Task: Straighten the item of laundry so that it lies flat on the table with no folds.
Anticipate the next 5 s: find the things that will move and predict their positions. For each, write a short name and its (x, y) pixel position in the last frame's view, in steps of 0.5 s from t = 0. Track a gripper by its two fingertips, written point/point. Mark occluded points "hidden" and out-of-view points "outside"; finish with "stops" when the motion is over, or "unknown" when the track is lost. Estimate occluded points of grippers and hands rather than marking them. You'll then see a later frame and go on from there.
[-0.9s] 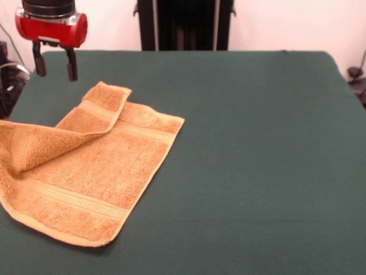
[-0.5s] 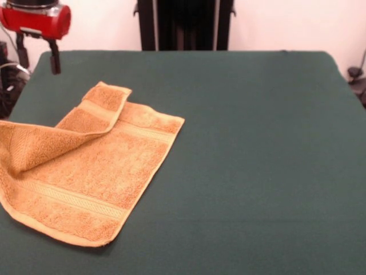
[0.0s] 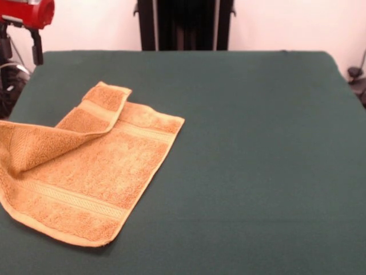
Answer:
gripper: (38, 63)/(16, 57) (39, 63)/(17, 57) (40, 64)/(18, 59) (40, 67)/(17, 61) (52, 69)/(28, 64) (58, 69)/(34, 63) (63, 70)/(39, 64) (79, 80)/(57, 74) (87, 83)/(66, 75) (86, 83)/(66, 75) (81, 81)/(61, 74)

